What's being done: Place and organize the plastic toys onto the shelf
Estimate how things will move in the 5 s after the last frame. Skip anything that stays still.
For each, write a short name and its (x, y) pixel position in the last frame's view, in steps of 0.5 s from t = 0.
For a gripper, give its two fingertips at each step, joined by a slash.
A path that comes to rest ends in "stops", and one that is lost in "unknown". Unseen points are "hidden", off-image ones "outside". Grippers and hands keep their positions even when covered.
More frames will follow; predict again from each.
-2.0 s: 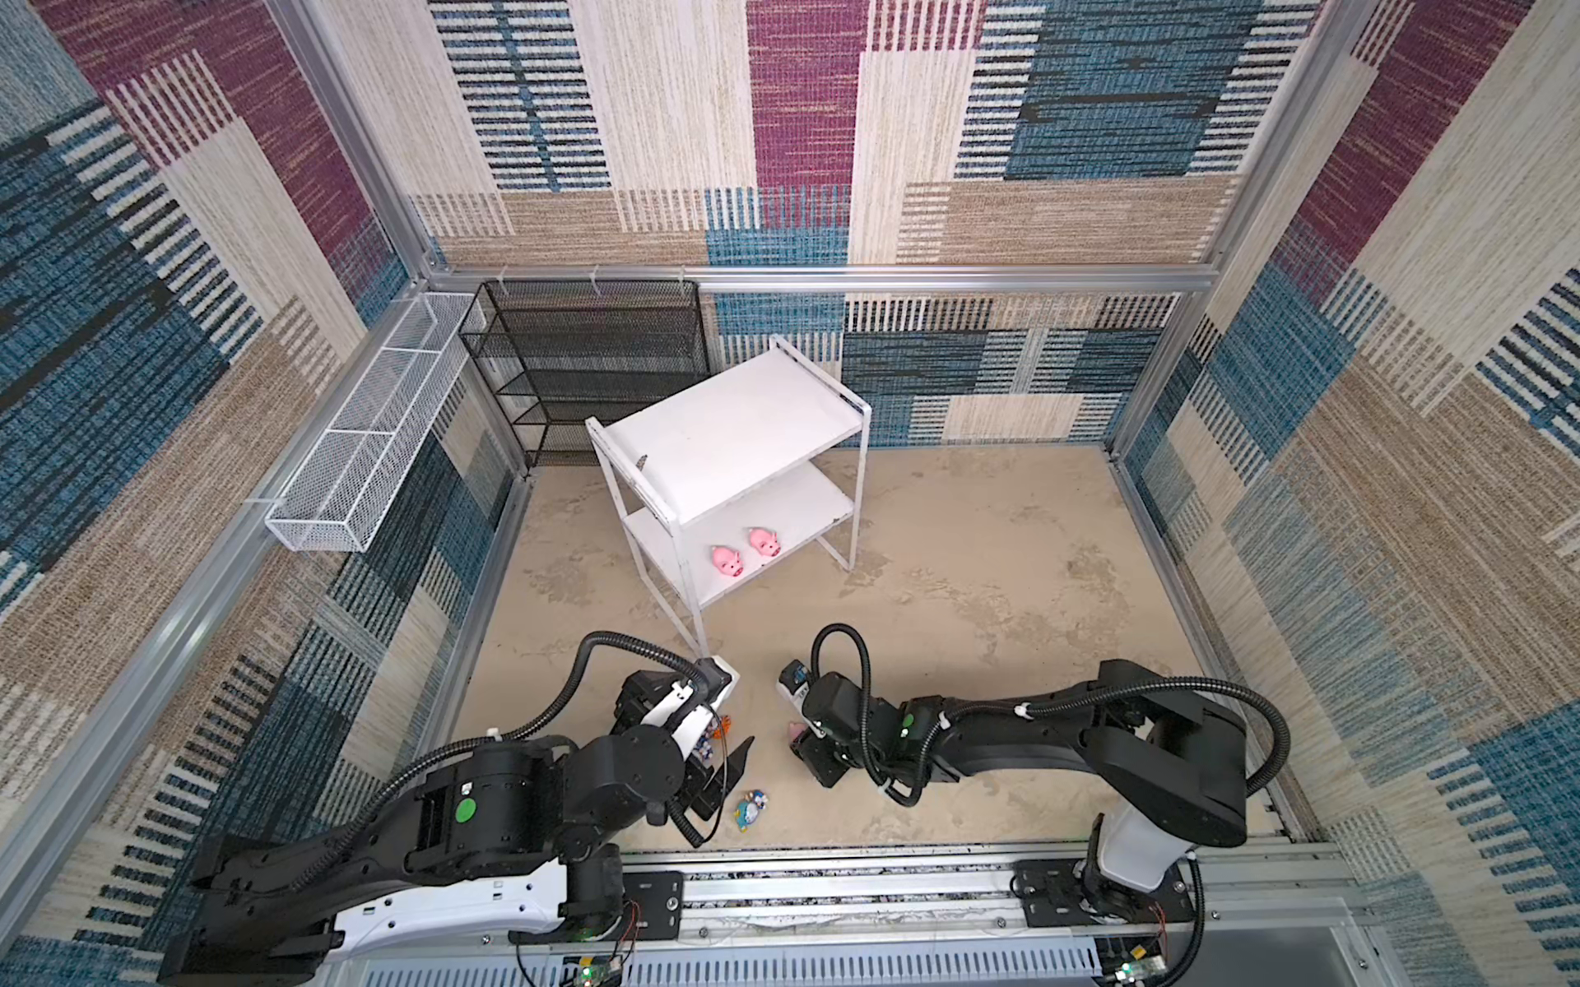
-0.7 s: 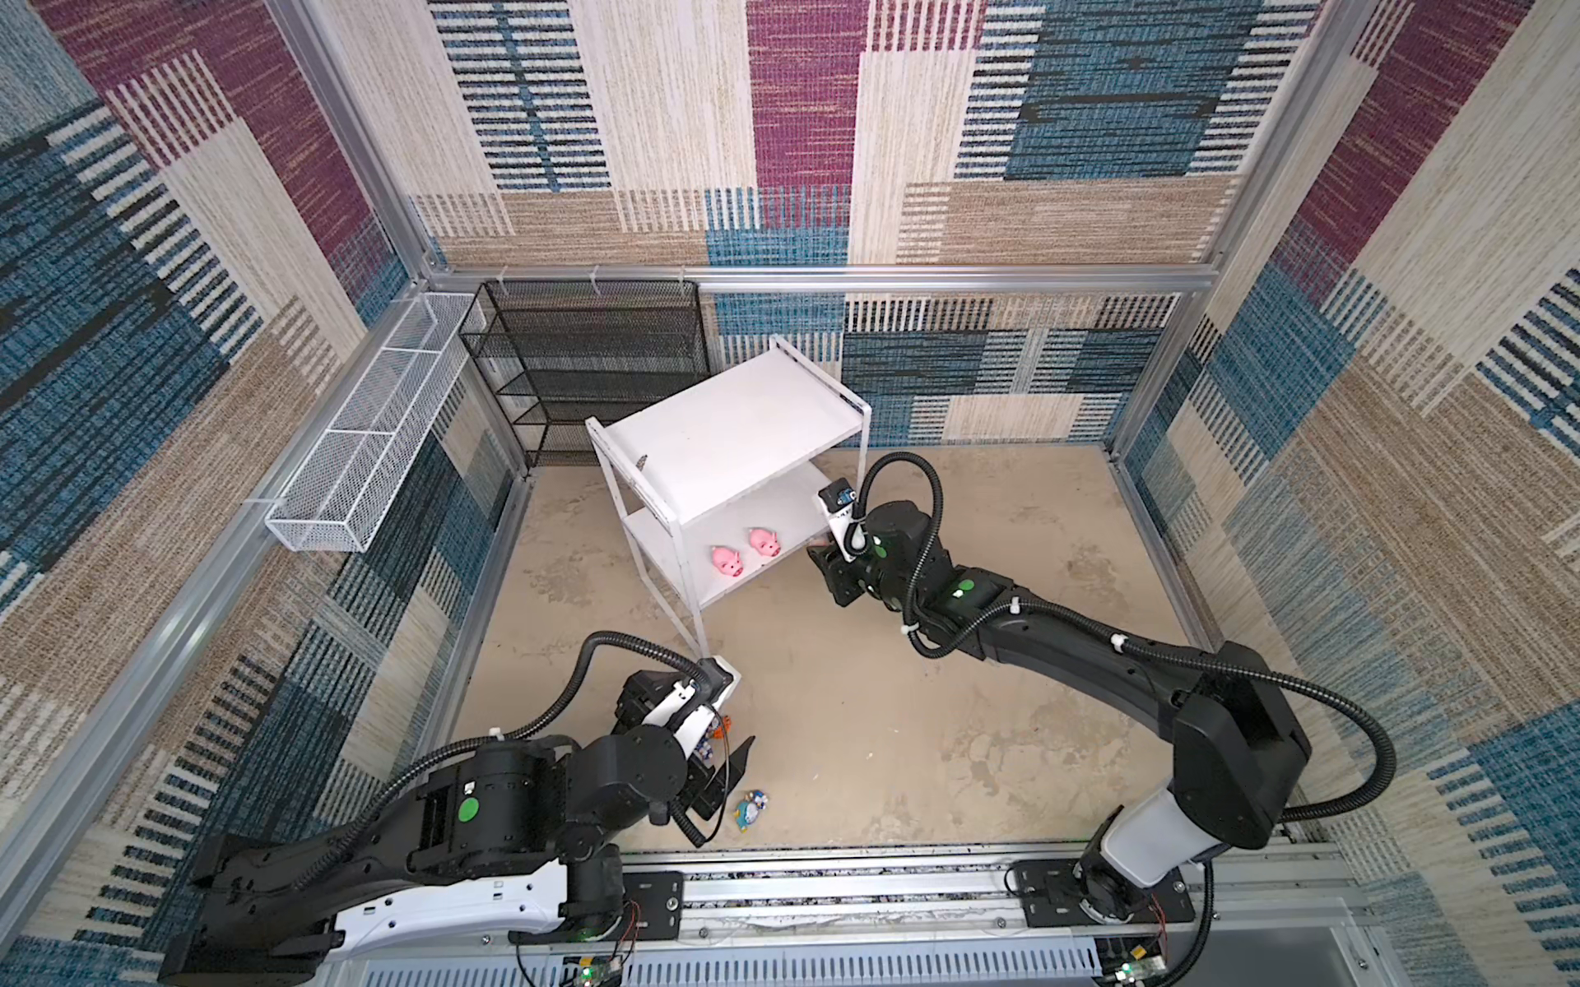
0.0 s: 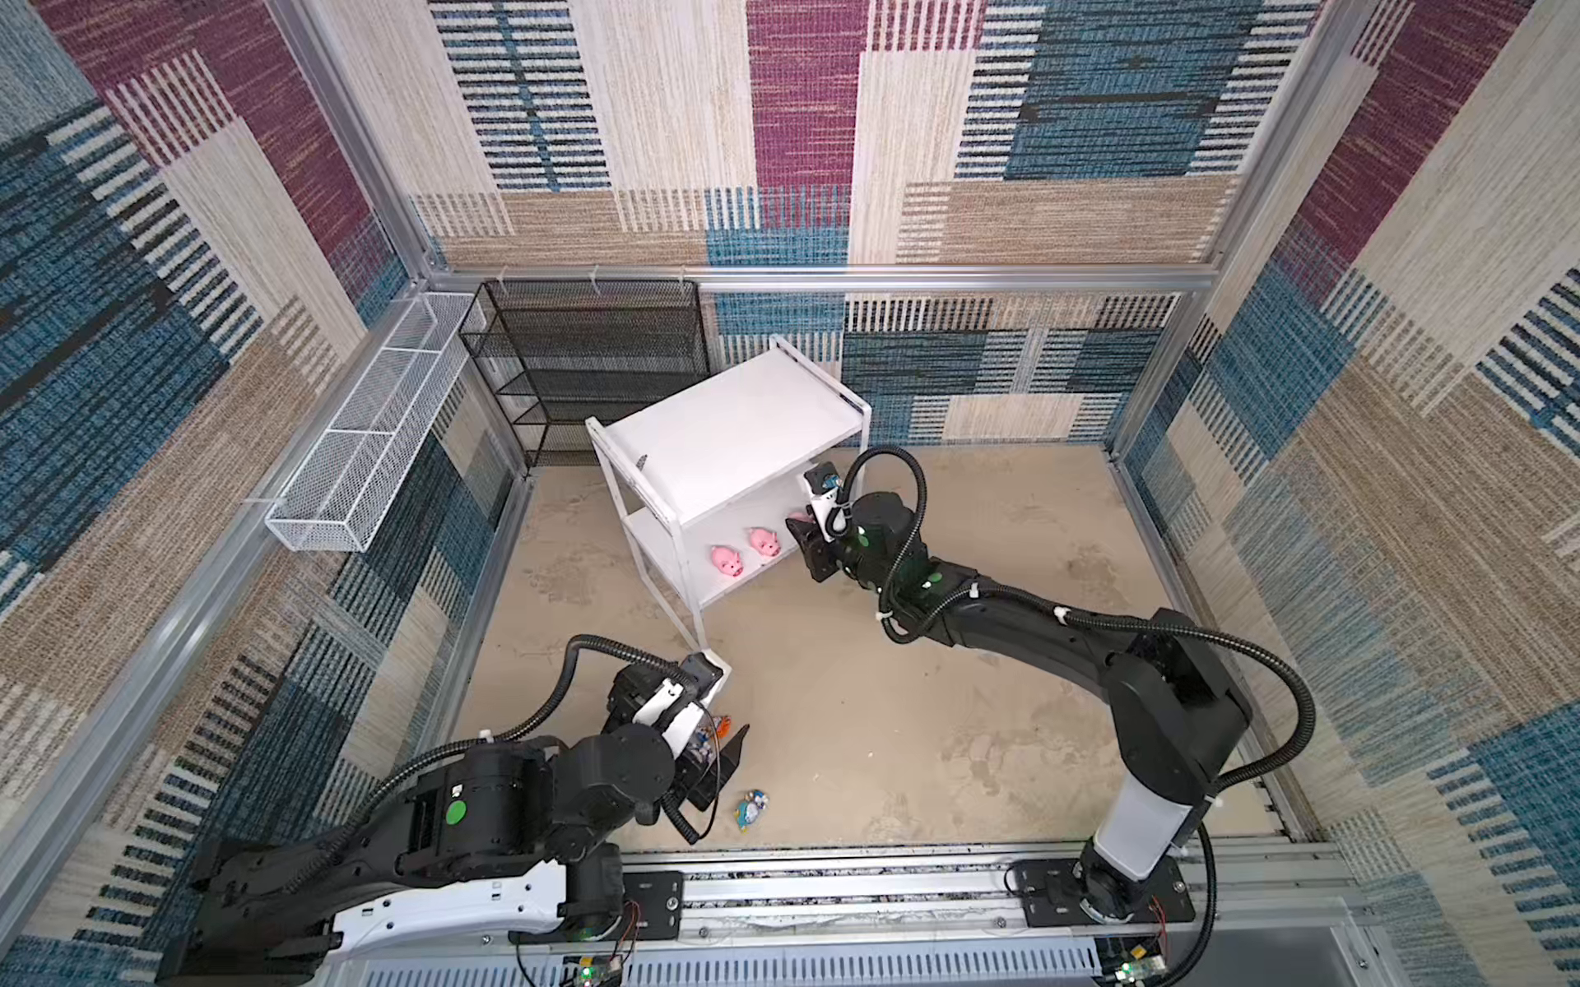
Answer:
robot's right gripper: (789, 521)/(809, 509) (783, 521)/(803, 509) (779, 523)/(803, 508) (805, 532)/(832, 517) (808, 550)/(828, 539) (802, 544)/(822, 533) (799, 536)/(818, 526) (795, 534)/(813, 523) (792, 532)/(809, 522) (795, 528)/(815, 516) (819, 613)/(860, 581)

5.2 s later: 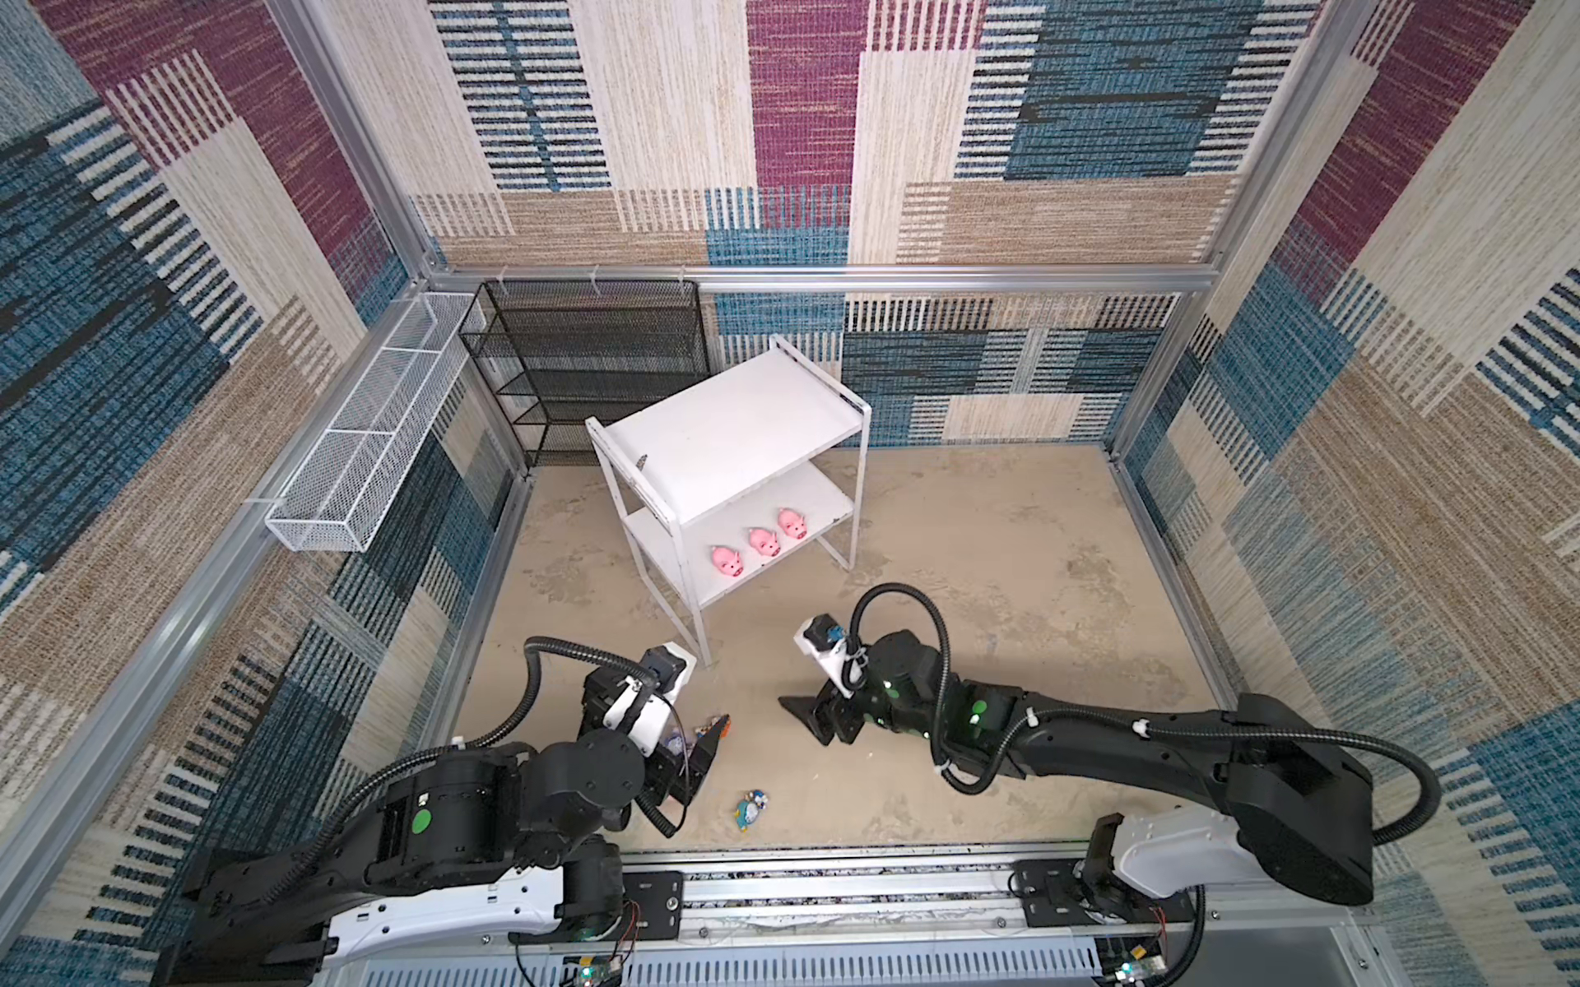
pink pig toy: hidden (674, 785) (667, 787) (661, 785) (655, 783) (648, 780) (645, 774) (641, 776) (639, 776) (654, 768) (679, 756)
robot's left gripper: (655, 668)/(725, 719) (620, 665)/(693, 709) (600, 670)/(681, 709) (583, 684)/(662, 721) (581, 688)/(662, 724) (575, 686)/(656, 721) stops
robot's right gripper: (783, 698)/(815, 653) (694, 807)/(701, 763) (678, 829)/(683, 786) (678, 816)/(685, 774) (672, 816)/(678, 772) (649, 801)/(656, 759) (641, 786)/(647, 750) (643, 778)/(645, 758) (648, 774)/(651, 751) (630, 783)/(635, 749) (647, 790)/(649, 773)

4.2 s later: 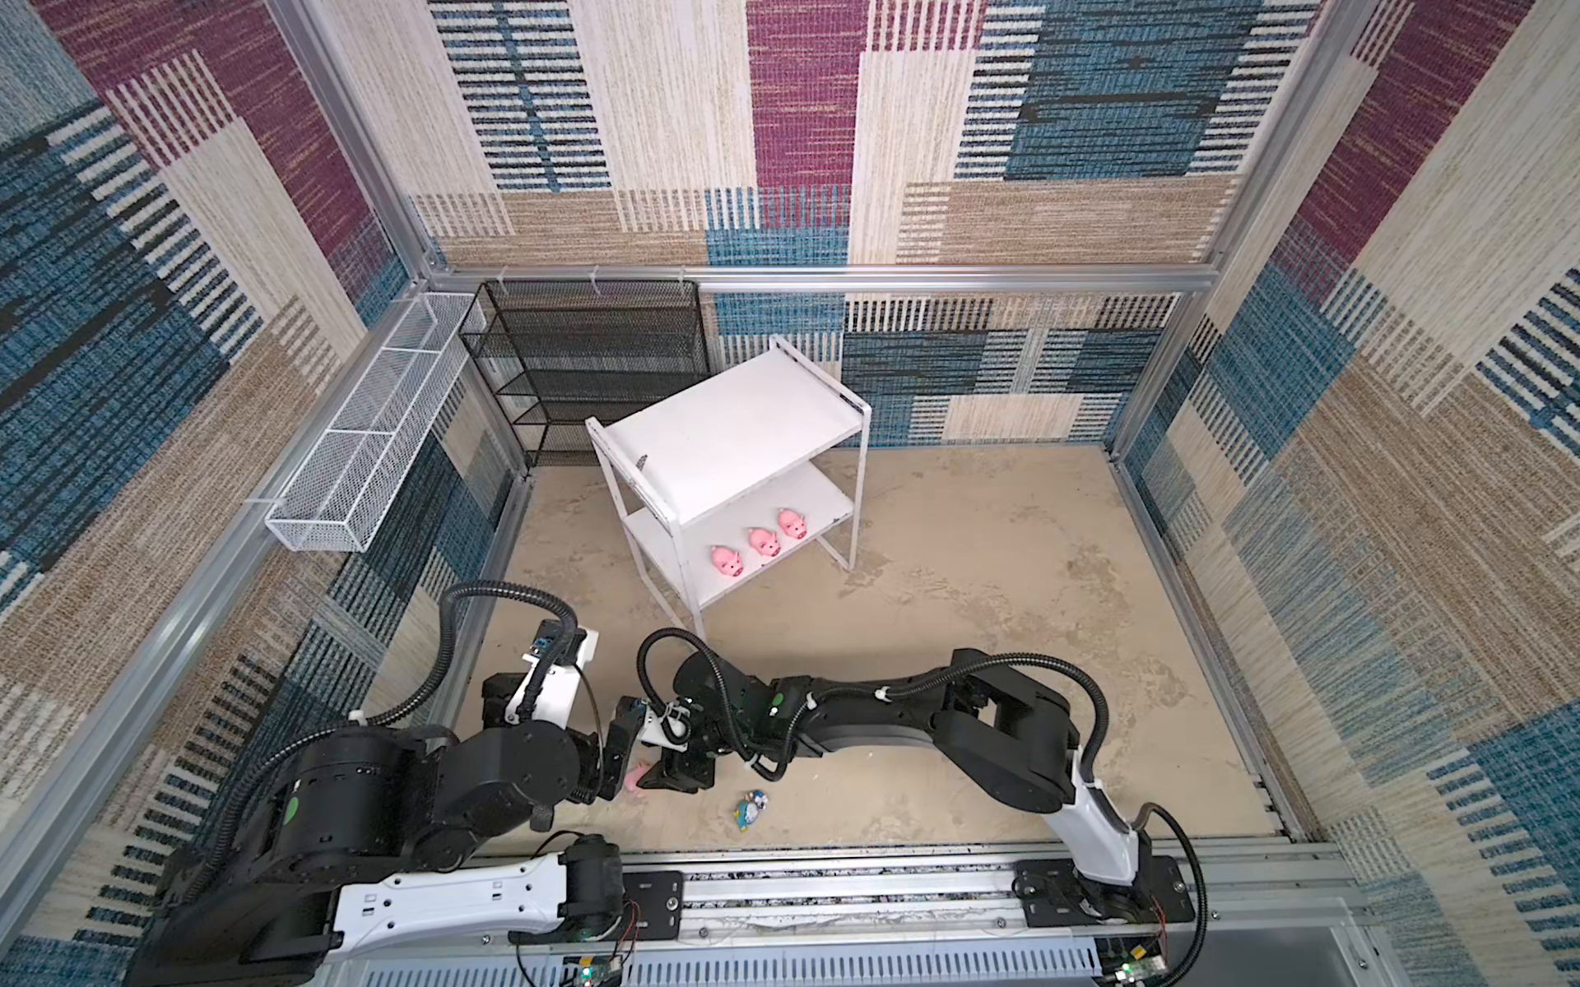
pink pig toy: (639, 775) (664, 763) (689, 751) (731, 725) hidden (884, 659) hidden (877, 667) (874, 661) hidden hidden
robot's left gripper: (562, 679)/(644, 713) (562, 680)/(644, 714) (565, 681)/(646, 715) (602, 675)/(681, 717) (677, 684)/(747, 737) (695, 690)/(761, 744) stops
robot's right gripper: (640, 784)/(646, 744) (635, 790)/(639, 758) (657, 788)/(659, 773) (771, 722)/(779, 709) (880, 668)/(896, 661) (847, 695)/(892, 669) (861, 677)/(911, 656) (884, 657)/(935, 649) (855, 639)/(903, 629) (850, 666)/(894, 653) (864, 669)/(890, 662)

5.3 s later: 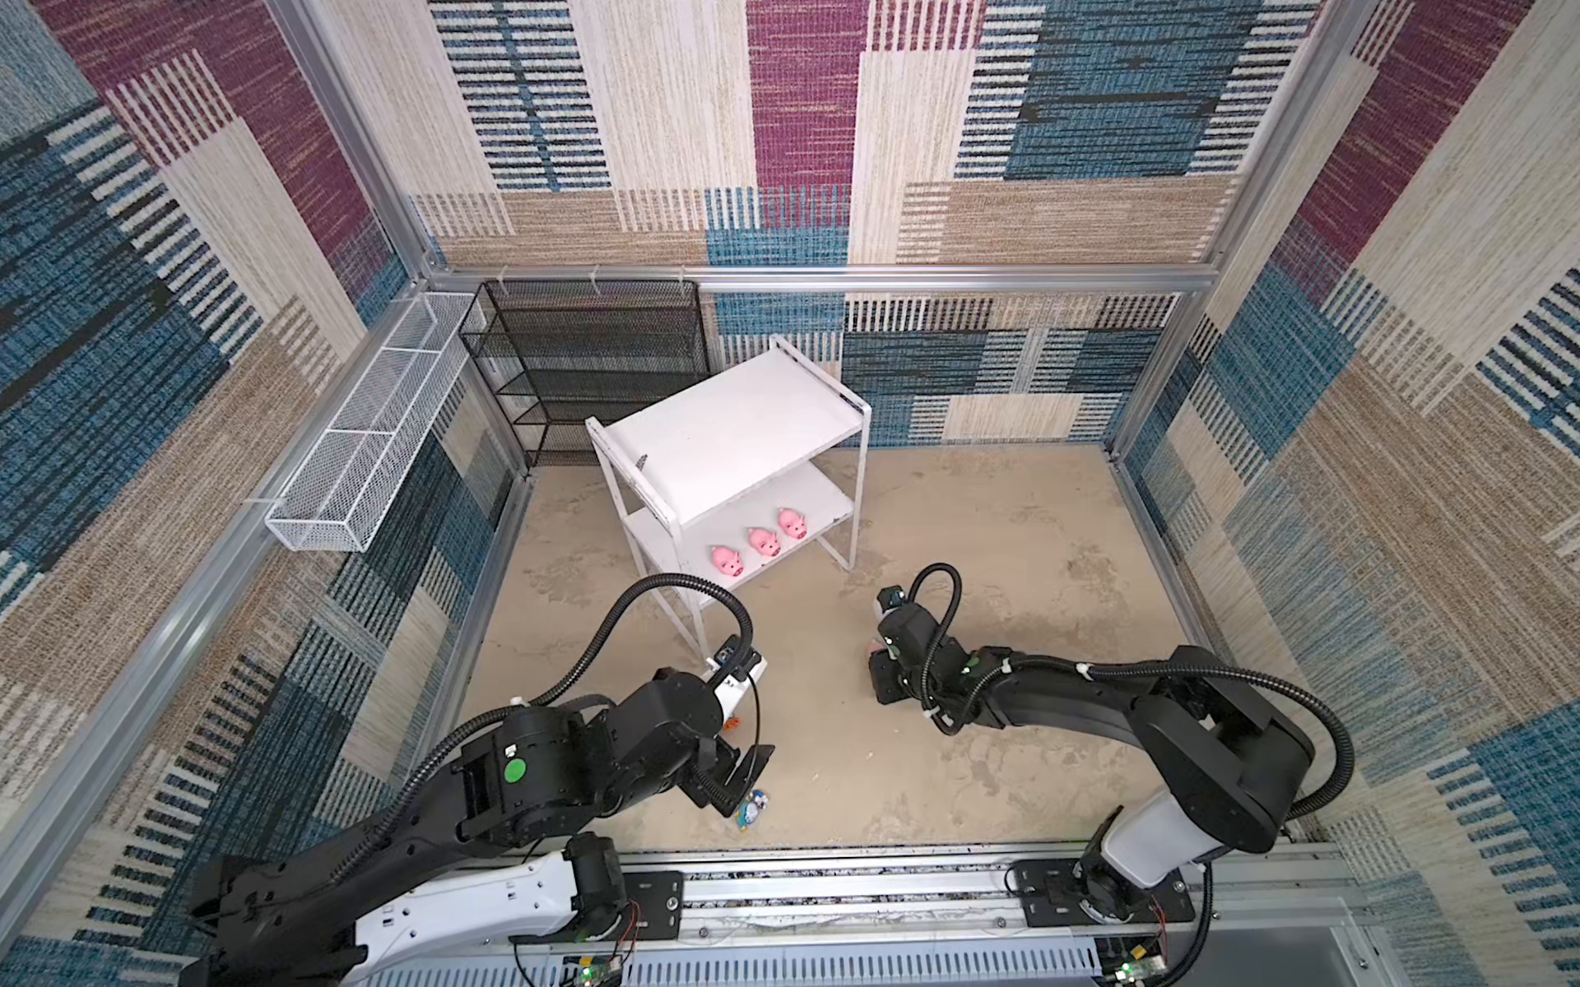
pink pig toy: hidden hidden hidden hidden (853, 641) (845, 608) (840, 553) (833, 516) (825, 505) stops
robot's left gripper: (708, 693)/(769, 751) (706, 694)/(767, 752) (704, 695)/(765, 753) (697, 696)/(759, 753) (702, 696)/(763, 754) (704, 696)/(765, 753) (707, 666)/(772, 720) (719, 636)/(782, 692) stops
robot's right gripper: (871, 666)/(891, 661) (866, 660)/(883, 653) (852, 671)/(888, 661) (834, 661)/(867, 649) (853, 668)/(869, 660) (850, 648)/(863, 640) (840, 558)/(854, 553) (828, 525)/(842, 521) (821, 517)/(835, 514) stops

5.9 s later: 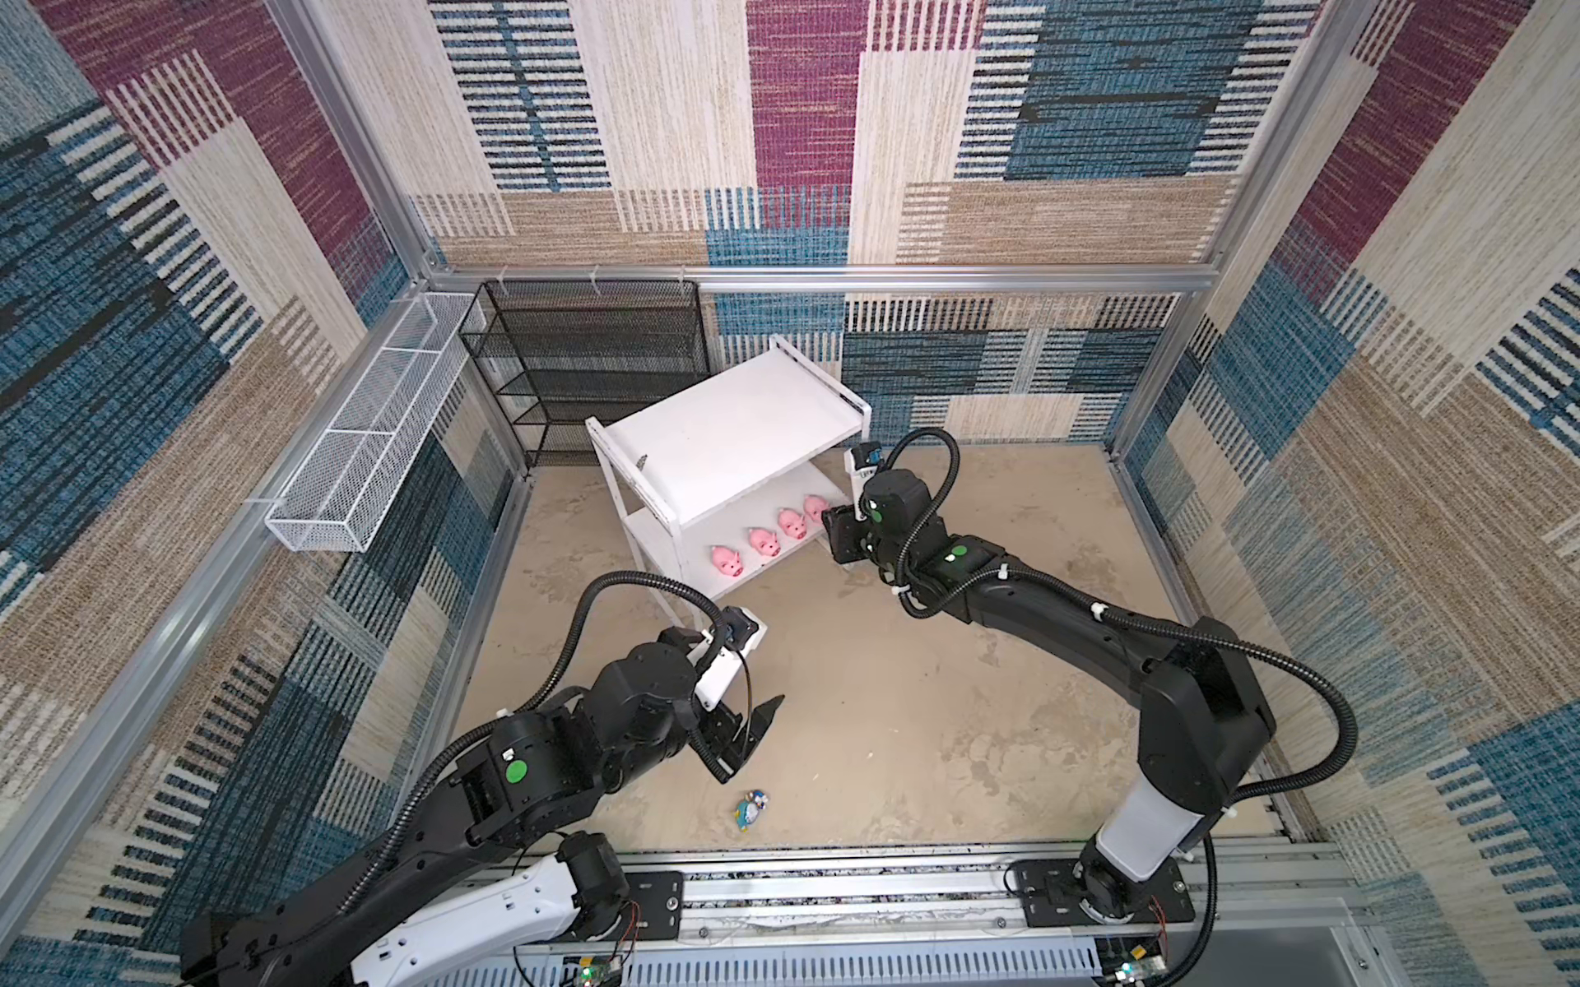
blue and white figurine: (750, 807) (750, 807) (750, 807) (750, 807) (750, 807) (750, 807) (750, 809) (748, 811) (764, 749) (813, 675) (855, 627)
robot's left gripper: (718, 641)/(778, 698) (716, 640)/(777, 697) (715, 640)/(776, 697) (697, 645)/(762, 697) (649, 677)/(720, 714) (638, 678)/(710, 712) (631, 680)/(702, 714) (627, 681)/(698, 715) (649, 674)/(720, 708) (734, 634)/(804, 671) (793, 646)/(853, 678)
robot's right gripper: (824, 514)/(850, 509) (834, 525)/(853, 522) (829, 527)/(848, 524) (826, 564)/(883, 550) (786, 770)/(806, 718) (776, 814)/(775, 750) (758, 825)/(748, 773) (758, 822)/(752, 795) (773, 766)/(777, 748) (829, 690)/(840, 679) (859, 644)/(867, 635)

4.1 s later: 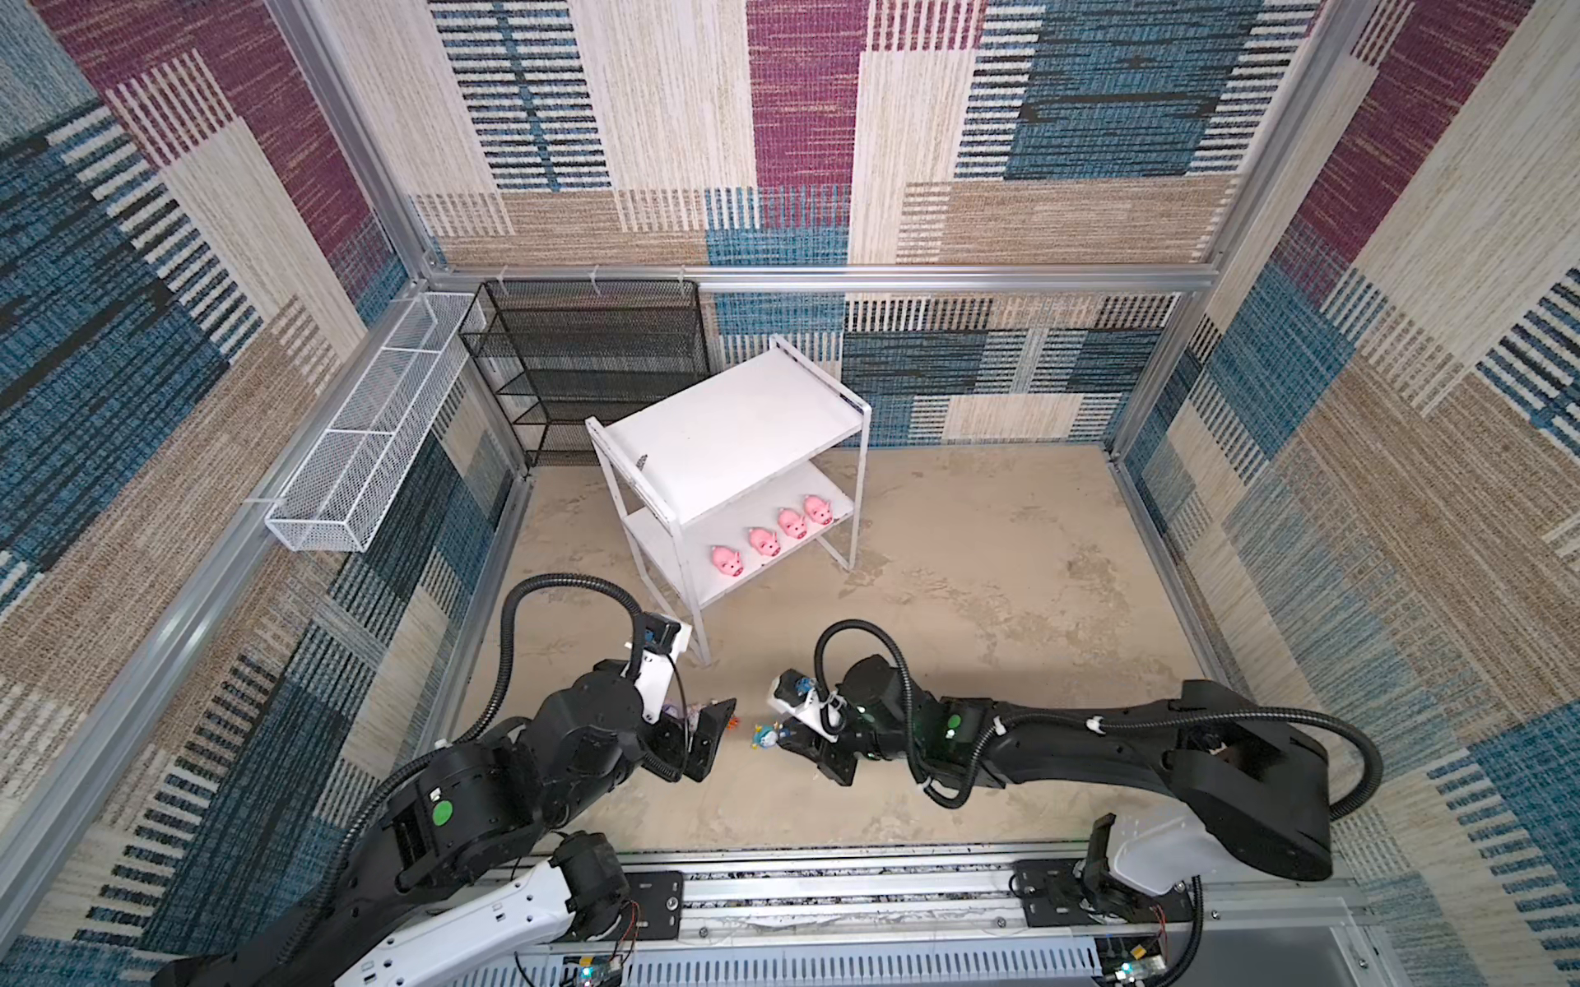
blue and white figurine: (768, 733) (824, 660) (859, 624) (859, 622) (856, 611) (852, 599) hidden hidden hidden hidden (746, 531)
robot's left gripper: (662, 669)/(733, 704) (749, 632)/(819, 667) (806, 644)/(862, 675) (834, 622)/(875, 639) (855, 614)/(883, 624) (858, 608)/(865, 611) (788, 532)/(800, 536) (713, 489)/(726, 490) (705, 484)/(717, 486) (713, 481)/(725, 482) (746, 512)/(756, 517)
robot's right gripper: (780, 746)/(786, 729) (840, 677)/(851, 667) (861, 644)/(870, 636) (862, 642)/(870, 635) (865, 639)/(874, 632) (852, 641)/(874, 624) (832, 661)/(870, 613) (833, 673)/(873, 608) (835, 680)/(875, 616) (834, 679)/(875, 615) (814, 644)/(853, 584)

